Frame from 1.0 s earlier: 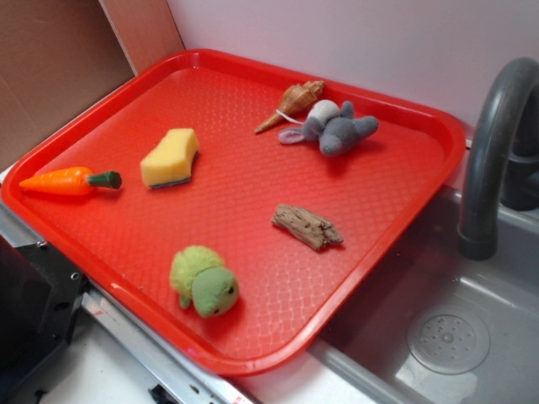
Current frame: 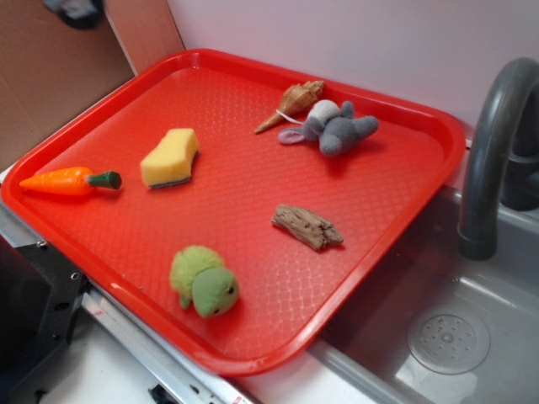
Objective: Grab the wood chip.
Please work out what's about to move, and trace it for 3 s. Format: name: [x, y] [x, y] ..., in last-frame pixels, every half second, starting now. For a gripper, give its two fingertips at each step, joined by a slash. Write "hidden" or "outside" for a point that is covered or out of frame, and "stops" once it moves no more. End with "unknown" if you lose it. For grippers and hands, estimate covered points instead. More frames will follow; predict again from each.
brown wood chip: [307, 226] [307, 226] [307, 226] [307, 226] [307, 226] [283, 163] [258, 101]
robot's right gripper: outside/[110, 3] [262, 51]/[222, 113] [315, 133]/[275, 189] [330, 174]/[287, 227] [335, 206]/[297, 252] [303, 171]/[292, 203] [209, 35]/[222, 61]

